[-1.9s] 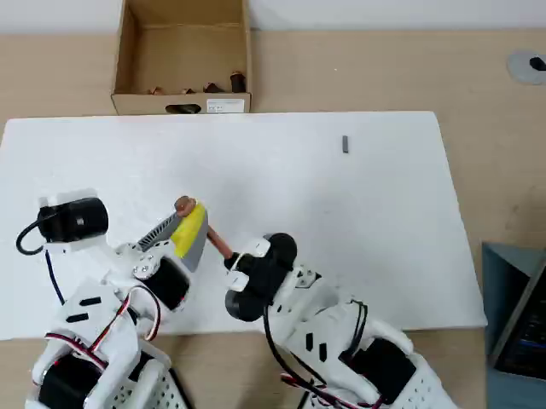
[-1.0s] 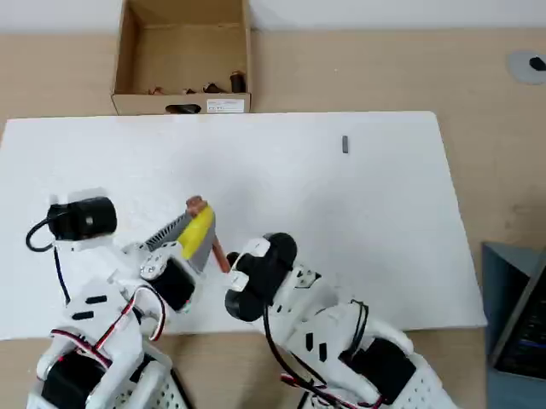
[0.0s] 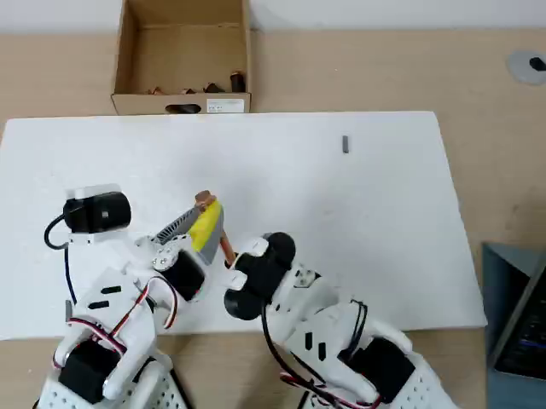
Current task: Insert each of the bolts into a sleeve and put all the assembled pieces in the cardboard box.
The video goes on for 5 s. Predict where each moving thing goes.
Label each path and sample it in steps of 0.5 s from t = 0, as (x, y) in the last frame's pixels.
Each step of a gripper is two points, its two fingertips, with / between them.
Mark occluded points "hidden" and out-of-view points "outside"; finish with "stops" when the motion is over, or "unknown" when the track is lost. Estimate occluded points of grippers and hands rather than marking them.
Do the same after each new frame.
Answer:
copper bolt: (218, 229) (213, 234) (220, 244) (227, 254) (230, 260) (233, 267) (250, 256) (278, 235) (296, 204) (274, 139) (243, 85)
black sleeve: (237, 268) (235, 269) (236, 270) (236, 270) (237, 272) (238, 277) (254, 266) (280, 246) (297, 216) (276, 151) (247, 96)
left gripper: (200, 207)/(218, 202) (194, 215)/(212, 209) (204, 229)/(223, 225) (214, 242)/(234, 241) (211, 246)/(234, 245) (191, 241)/(219, 242) (169, 244)/(194, 244) (144, 252)/(161, 251) (124, 259)/(134, 255) (119, 259)/(130, 255) (116, 260)/(126, 257)
right gripper: (233, 275)/(247, 261) (231, 277)/(246, 262) (232, 277)/(246, 262) (232, 276)/(247, 262) (232, 278)/(247, 263) (232, 281)/(247, 268) (247, 269)/(263, 257) (271, 247)/(289, 236) (287, 216)/(307, 207) (266, 153)/(286, 144) (238, 98)/(256, 89)

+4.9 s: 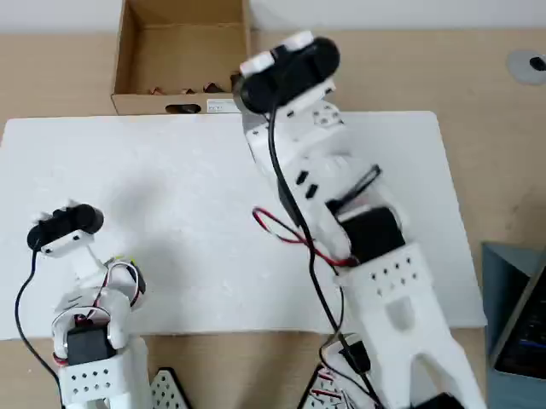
copper bolt: (248, 93) (218, 53) (196, 44) (200, 52) (211, 61) (215, 57) stops
black sleeve: (253, 104) (222, 64) (202, 53) (206, 60) (217, 68) (224, 66) stops
right gripper: (243, 107)/(262, 97) (215, 66)/(232, 58) (194, 57)/(211, 48) (193, 62)/(209, 45) (197, 67)/(213, 38) (198, 56)/(207, 46) (227, 55)/(237, 48) (260, 52)/(270, 46) (300, 65)/(310, 60) (353, 144)/(364, 140) (344, 215)/(355, 212)

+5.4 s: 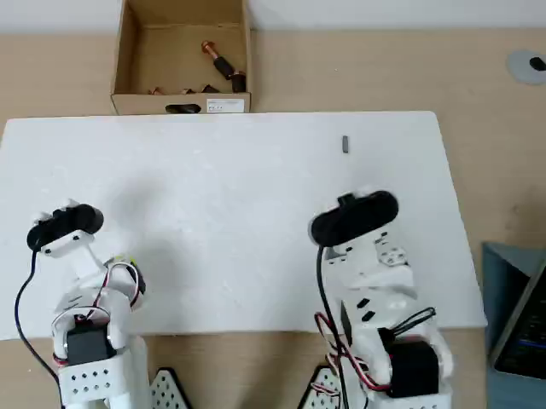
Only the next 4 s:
right gripper: (333, 248)/(343, 245) (326, 255)/(336, 251) stops

